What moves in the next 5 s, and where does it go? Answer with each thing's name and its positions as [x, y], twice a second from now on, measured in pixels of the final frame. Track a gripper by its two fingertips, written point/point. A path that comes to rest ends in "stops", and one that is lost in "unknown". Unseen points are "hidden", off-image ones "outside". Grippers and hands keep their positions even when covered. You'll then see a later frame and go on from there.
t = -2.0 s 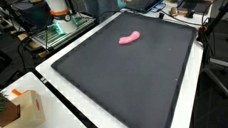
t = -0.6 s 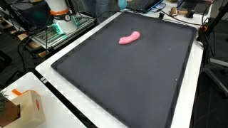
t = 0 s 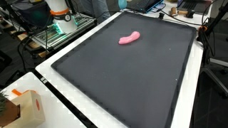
blue spoon with black handle: [123, 2] [123, 2] [126, 2] [129, 2] [134, 5] [136, 9] [134, 16] [131, 21] [130, 24] [130, 26] [130, 27]
gripper: outside outside outside outside [123, 2]/outside [125, 9]/outside [123, 18]/[123, 8] [121, 24]/[121, 15] [120, 28]/[120, 18] [119, 29]/[119, 20] [119, 30]/[120, 20]

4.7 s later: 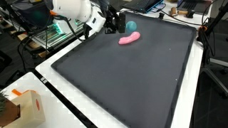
blue spoon with black handle: [130, 26] [130, 27] [132, 25] [133, 19] [132, 16] [132, 15] [131, 15] [131, 15] [130, 16] [131, 18] [130, 21]
gripper: [119, 29]/[120, 20] [119, 30]/[120, 21] [122, 26]/[123, 17] [124, 17]/[127, 8] [124, 9]/[128, 2] [124, 6]/[128, 0] [124, 6]/outside [126, 3]/[130, 1] [129, 0]/[132, 3] [132, 2]/[134, 7] [134, 7]/[136, 13]

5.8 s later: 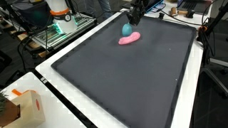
blue spoon with black handle: [128, 28] [128, 29] [128, 29] [128, 29] [129, 27] [131, 24] [133, 19] [133, 17] [133, 17] [138, 19] [141, 21]
gripper: [130, 14]/[133, 21] [129, 16]/[132, 23] [129, 16]/[132, 23] [131, 15]/[134, 22] [131, 12]/[135, 17] [131, 9]/[137, 11] [130, 5]/[137, 5] [129, 3]/[135, 2] [129, 4]/[136, 2] [134, 8]/[138, 5] [135, 14]/[137, 9]

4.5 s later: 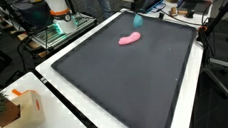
blue spoon with black handle: [138, 19] [141, 21] [137, 21] [135, 24] [135, 24] [135, 27] [135, 29] [135, 31] [134, 32] stops
gripper: [133, 7]/[138, 4] [135, 14]/[137, 9] [130, 16]/[129, 11] [129, 20]/[127, 14] [128, 22]/[125, 17] [127, 25]/[125, 20] [127, 28]/[125, 22] [127, 30]/[124, 25] [125, 34]/[123, 28] [125, 35]/[123, 30] [125, 36]/[123, 30]

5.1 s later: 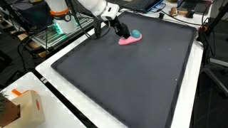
blue spoon with black handle: [134, 34] [134, 34] [135, 34] [137, 32] [140, 26] [141, 19] [142, 11] [143, 6] [144, 5] [144, 5] [143, 9]
gripper: [125, 36]/[123, 30] [125, 36]/[123, 30] [126, 35]/[124, 30] [127, 33]/[125, 27] [132, 25]/[130, 20] [132, 22]/[132, 17] [132, 11]/[133, 7] outside outside outside outside

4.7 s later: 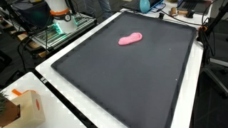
blue spoon with black handle: [144, 5] [142, 13] [140, 22] [138, 29] [135, 37] [130, 38] [125, 39] [125, 40] [130, 40] [133, 41] [136, 41]
gripper: outside outside [136, 6]/[142, 9] [137, 15]/[143, 19] [134, 23]/[141, 27] [128, 25]/[134, 30] [126, 25]/[132, 31] [126, 26]/[132, 31] [130, 27]/[135, 32] [133, 28]/[138, 32] [134, 28]/[139, 32]

